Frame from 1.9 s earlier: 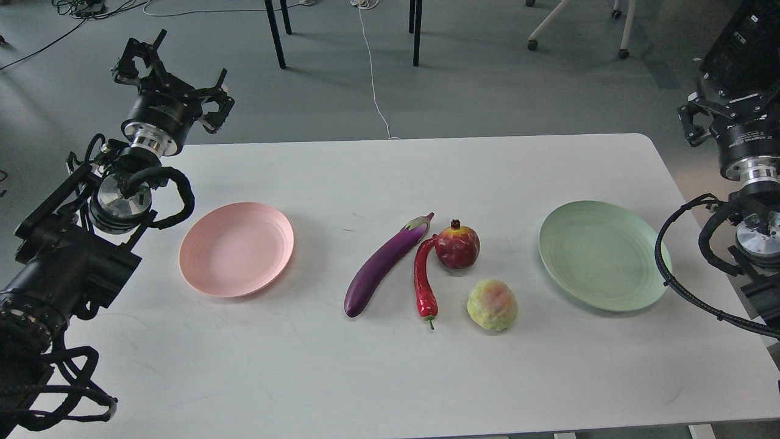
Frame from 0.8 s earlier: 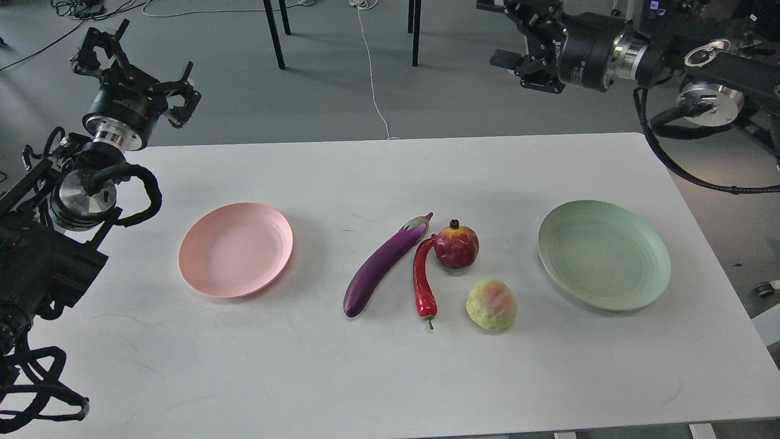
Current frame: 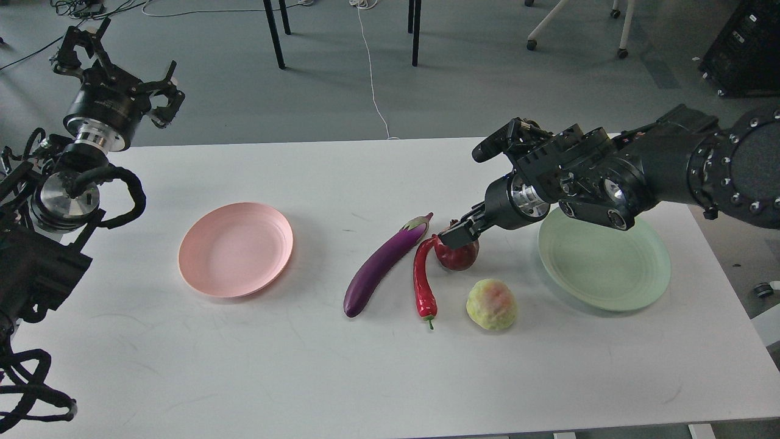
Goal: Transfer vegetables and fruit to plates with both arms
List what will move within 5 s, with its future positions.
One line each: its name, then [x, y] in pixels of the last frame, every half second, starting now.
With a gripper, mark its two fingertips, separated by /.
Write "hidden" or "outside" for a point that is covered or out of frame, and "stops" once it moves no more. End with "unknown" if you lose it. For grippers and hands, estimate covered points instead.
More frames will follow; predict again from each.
red pomegranate: [457, 246] [471, 226] [540, 205] [614, 229] [630, 237] [630, 239] [630, 239] hidden hidden [630, 239] [630, 239]
yellow-green peach: [491, 305] [491, 305] [491, 305] [491, 305] [491, 305] [491, 305] [492, 304] [505, 299] [546, 281] [586, 264] [593, 265]
robot's left gripper: [109, 22]/[171, 60] [105, 30]/[166, 67] [98, 33]/[159, 71] [93, 41]/[154, 78] [91, 47]/[152, 83] [82, 43]/[144, 80] [60, 43]/[125, 79] [39, 38]/[108, 73] [36, 35]/[106, 70] [45, 40]/[114, 75] [47, 33]/[115, 70]
robot's right gripper: [444, 239]/[475, 215] [450, 251]/[466, 238] [544, 202]/[562, 194] [612, 242]/[644, 231] [603, 208]/[644, 194] [465, 238]/[496, 213] [471, 301]/[494, 267] [489, 315]/[500, 297] [525, 232]/[541, 215] [570, 271]/[600, 246] [577, 196]/[615, 177]

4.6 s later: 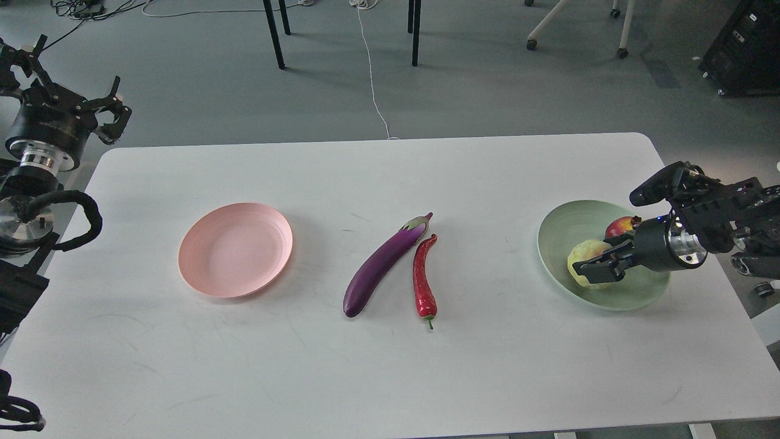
red chili pepper: [423, 280] [423, 280] [423, 280] [423, 280] [423, 280] [423, 280] [423, 280] [423, 280] [420, 280] [422, 284] [383, 272]
robot's left gripper: [46, 40]/[114, 75] [60, 32]/[125, 72] [207, 31]/[211, 80] [323, 176]/[288, 163] [359, 256]/[325, 226] [423, 276]/[389, 247] [446, 281]/[410, 253] [447, 285]/[417, 259] [435, 294]/[412, 274] [430, 289]/[420, 280] [420, 248]/[413, 242]
robot's right gripper: [575, 272]/[608, 247] [569, 132]/[609, 123] outside/[635, 42] [756, 14]/[694, 62] outside/[717, 113] outside/[718, 112] outside/[720, 118] outside/[718, 120] outside/[718, 119] outside/[721, 120] outside/[726, 117]

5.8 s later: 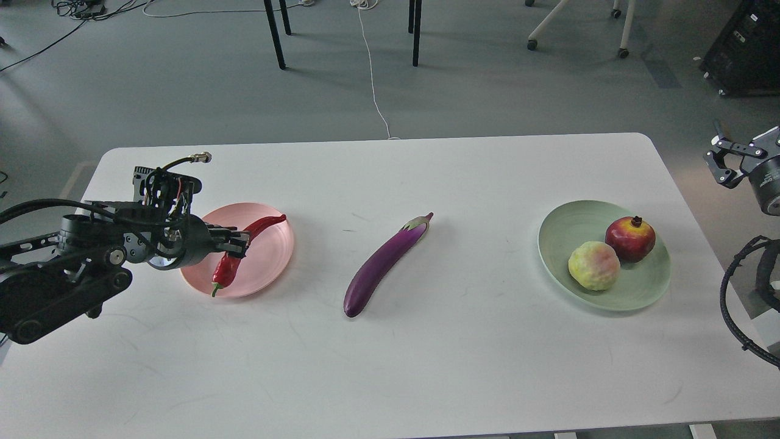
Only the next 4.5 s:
red chili pepper: [240, 249] [233, 248] [229, 247] [227, 246] [227, 246] [227, 246] [222, 243] stops
purple eggplant: [383, 263] [383, 263] [383, 263] [384, 259] [340, 220] [274, 220] [240, 239] stops
robot's left gripper: [253, 244]/[227, 238] [308, 217]/[273, 206] [419, 259]/[388, 234] [382, 272]/[374, 266] [367, 225]/[362, 221] [241, 241]/[233, 237] [258, 253]/[222, 237] [251, 175]/[204, 171] [235, 32]/[236, 86] [198, 35]/[239, 83]
robot's right gripper: outside/[721, 118] outside/[722, 121] outside/[745, 115] outside/[746, 115] outside/[749, 114] outside/[744, 113] outside/[744, 111] outside/[748, 112] outside/[774, 95] outside/[718, 118]

